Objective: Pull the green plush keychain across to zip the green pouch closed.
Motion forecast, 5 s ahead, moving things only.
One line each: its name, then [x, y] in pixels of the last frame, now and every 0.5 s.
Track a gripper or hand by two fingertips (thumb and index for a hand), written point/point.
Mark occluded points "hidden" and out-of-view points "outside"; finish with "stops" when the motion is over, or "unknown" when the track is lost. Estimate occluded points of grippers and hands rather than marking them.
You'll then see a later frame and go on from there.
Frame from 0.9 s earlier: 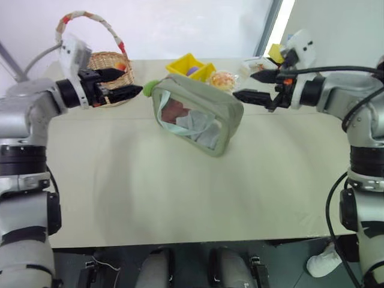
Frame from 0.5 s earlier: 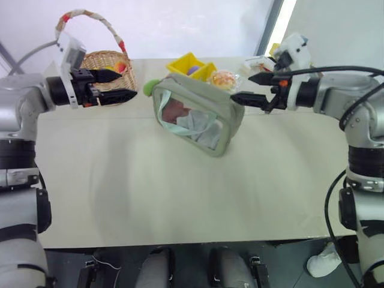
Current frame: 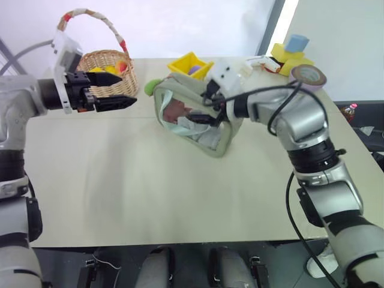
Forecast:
green zippered pouch: [197, 114] [193, 115] [179, 119] [175, 121] [175, 122] [174, 122] [172, 121] stops
green plush keychain: [154, 88] [146, 91] [127, 106] [121, 113] [122, 114] [126, 110] [147, 87] [159, 96] [159, 99] stops
left gripper: [123, 79]/[137, 100] [113, 76]/[131, 96] [108, 74]/[125, 96] [106, 83]/[123, 104] [112, 103]/[127, 122] [123, 109]/[132, 119] [142, 86]/[149, 93] [147, 82]/[158, 105] [123, 98]/[135, 122] [123, 108]/[129, 116] [126, 111]/[130, 116]
right gripper: [200, 95]/[185, 116] [191, 104]/[187, 111] [182, 107]/[179, 123] [187, 109]/[185, 127] [200, 114]/[197, 125] [204, 117]/[200, 124] [202, 115]/[197, 122] [201, 115]/[196, 122] [198, 115]/[194, 122] [198, 115]/[194, 122] [202, 101]/[198, 117]
human hand: outside [372, 116]/[373, 123] [365, 113]/[368, 120] [373, 118]/[376, 125] outside [363, 118]/[366, 125] [352, 116]/[355, 123] outside [372, 127]/[375, 134] [360, 119]/[364, 126] [373, 127]/[377, 135]

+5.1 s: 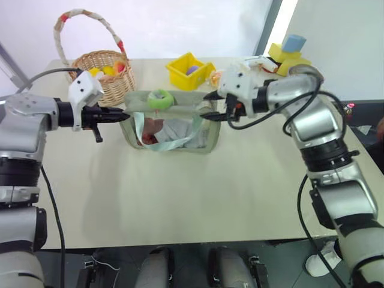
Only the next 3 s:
green plush keychain: [160, 100] [160, 101] [177, 86] [207, 80] [226, 112] [229, 132] [228, 133]
left gripper: [127, 112]/[131, 116] [127, 112]/[131, 117] [126, 113]/[130, 118] [125, 114]/[129, 119] [126, 116]/[130, 121] [124, 116]/[130, 123] [123, 116]/[131, 125]
right gripper: [203, 98]/[199, 116] [160, 94]/[157, 114] [178, 82]/[174, 94] [209, 79]/[205, 85] [226, 109]/[222, 115] [229, 129]/[223, 136] [231, 128]/[219, 139]
human hand: [377, 130]/[380, 137] [376, 128]/[379, 135] [376, 129]/[380, 136] [379, 132]/[382, 139] [371, 127]/[374, 134] [345, 111]/[349, 118] [331, 100]/[335, 108]

